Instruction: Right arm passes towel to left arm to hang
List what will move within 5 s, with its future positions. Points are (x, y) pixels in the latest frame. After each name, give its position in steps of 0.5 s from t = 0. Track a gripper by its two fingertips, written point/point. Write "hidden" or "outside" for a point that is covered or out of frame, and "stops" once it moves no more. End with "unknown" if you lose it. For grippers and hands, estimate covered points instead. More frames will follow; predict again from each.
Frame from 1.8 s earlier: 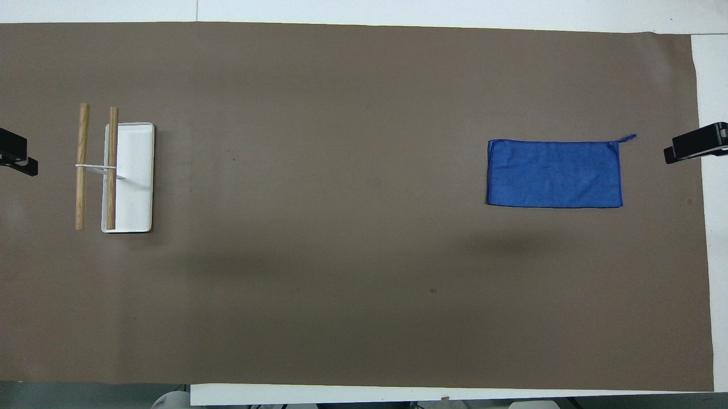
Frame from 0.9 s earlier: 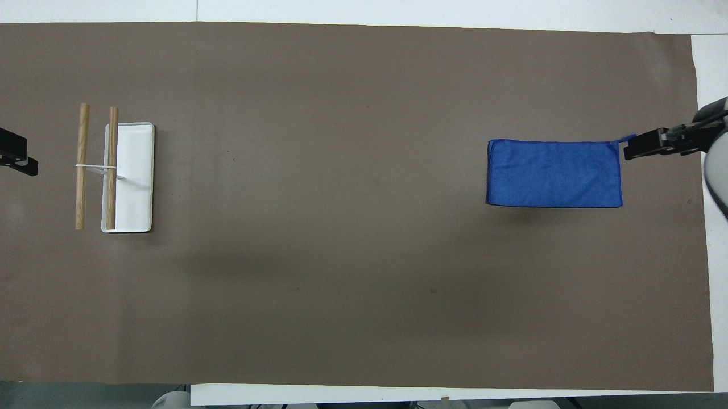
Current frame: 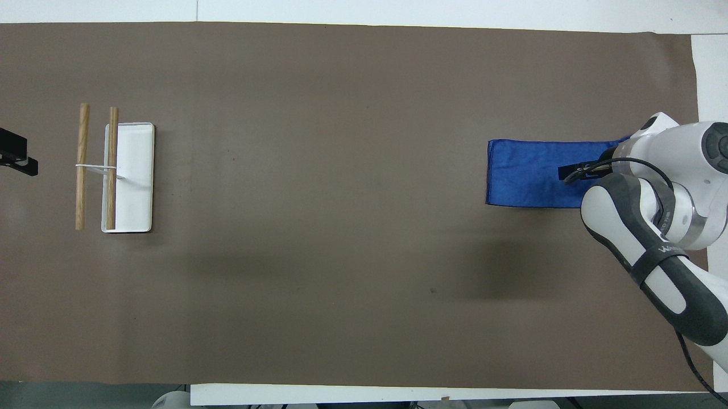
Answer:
blue towel: (555, 174) (555, 174) (556, 174) (553, 174) (509, 179) (420, 184) (298, 185) (220, 176) (191, 173) (184, 173) (180, 172)
robot's left gripper: (30, 168)/outside (30, 168)/outside (30, 168)/outside (30, 168)/outside (30, 168)/outside (32, 168)/outside (37, 170)/outside (83, 147)/(62, 202) (112, 133)/(120, 189) (138, 162)/(140, 217) (150, 155)/(159, 210)
robot's right gripper: (600, 171)/(560, 175) (595, 170)/(557, 175) (587, 173)/(560, 177) (573, 173)/(571, 173) (536, 171)/(534, 171) (428, 177)/(426, 176) (311, 169)/(310, 166) (241, 151)/(240, 148) (215, 149)/(214, 146) (204, 152)/(203, 148) (204, 151)/(203, 148)

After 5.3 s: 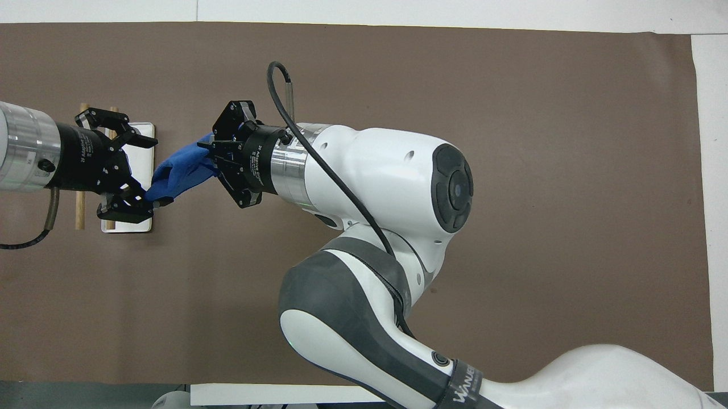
blue towel: (181, 172) (179, 168) (177, 165) (178, 166) (184, 167) (180, 168) (161, 156) (130, 144) (113, 140) (91, 133) (79, 134)
robot's left gripper: (151, 145)/(166, 198) (153, 134)/(171, 182) (171, 158)/(174, 169) (173, 164)/(173, 166) (172, 165)/(173, 166) (164, 158)/(164, 160) (116, 132)/(116, 133) (92, 120)/(92, 121) (71, 115)/(71, 117) (40, 103)/(41, 104) (15, 103)/(15, 104)
robot's right gripper: (203, 150)/(203, 147) (203, 149)/(202, 146) (203, 149)/(202, 146) (203, 149)/(202, 145) (206, 165)/(201, 129) (255, 172)/(228, 119) (384, 176)/(341, 157) (556, 165)/(502, 162) (692, 147)/(629, 141) outside/(694, 145) outside/(670, 144)

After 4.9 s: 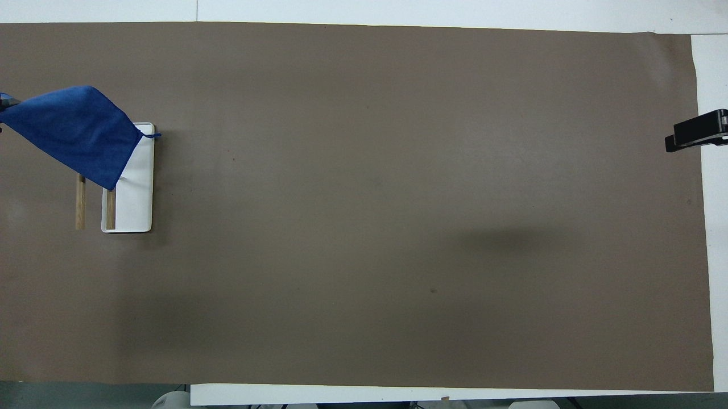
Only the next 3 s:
blue towel: (77, 133) (88, 143) (97, 151) (109, 152) stops
robot's left gripper: (16, 102)/(16, 103) (24, 119)/(24, 121) (41, 142)/(41, 145) (28, 153)/(26, 169) outside outside (45, 182)/outside

